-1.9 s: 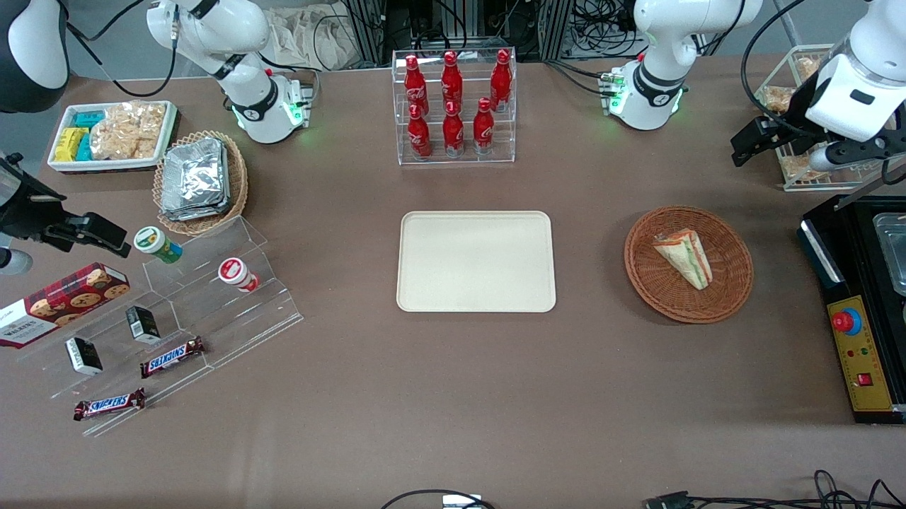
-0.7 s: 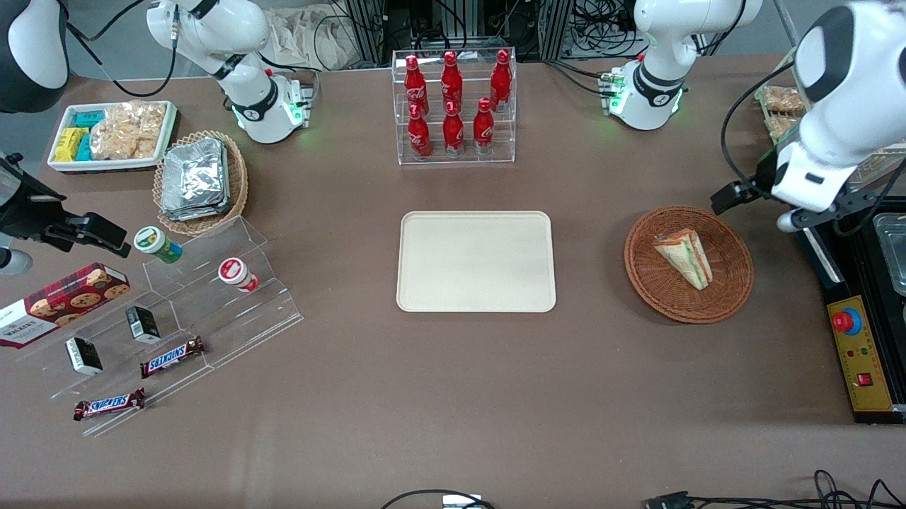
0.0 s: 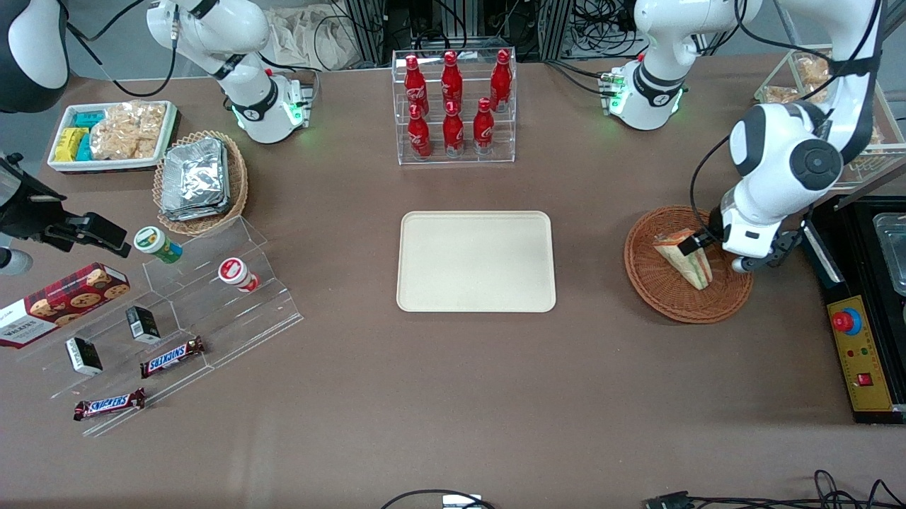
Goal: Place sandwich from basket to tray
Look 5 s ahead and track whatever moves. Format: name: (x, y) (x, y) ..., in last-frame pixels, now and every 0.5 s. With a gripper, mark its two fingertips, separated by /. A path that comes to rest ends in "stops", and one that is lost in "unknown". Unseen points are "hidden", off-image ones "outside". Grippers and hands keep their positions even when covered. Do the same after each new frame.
wrapped triangular sandwich: (685, 257) (685, 257) (686, 256) (688, 256) (691, 256) (712, 249) (762, 203) (701, 200) (615, 201) (555, 221) (541, 250)
gripper: (684, 251)/(717, 232) (677, 256)/(707, 236) (679, 258)/(707, 239) (686, 254)/(697, 247) (688, 253)/(694, 249) (712, 243)/(719, 239) (780, 188)/(790, 185) (749, 187)/(759, 185) (589, 172)/(599, 170) (546, 190)/(555, 189) (530, 228)/(539, 228)

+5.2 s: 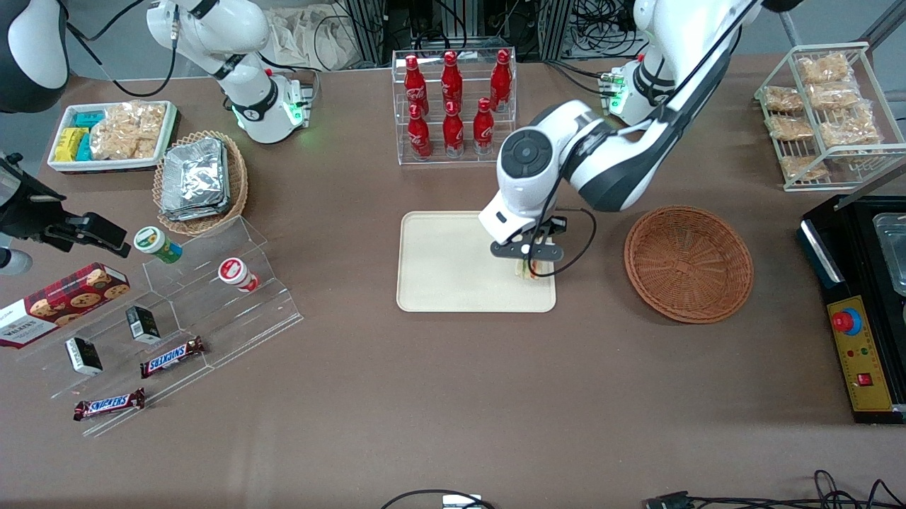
gripper: (529, 237)/(537, 238) (521, 254)/(529, 255) (522, 254)/(529, 254) (531, 256)/(538, 256) (524, 256)/(546, 255) (516, 256)/(553, 254) (516, 256)/(553, 255) (517, 252)/(561, 246) (563, 197)/(616, 187) (669, 195)/(725, 188) (758, 163)/(815, 158)

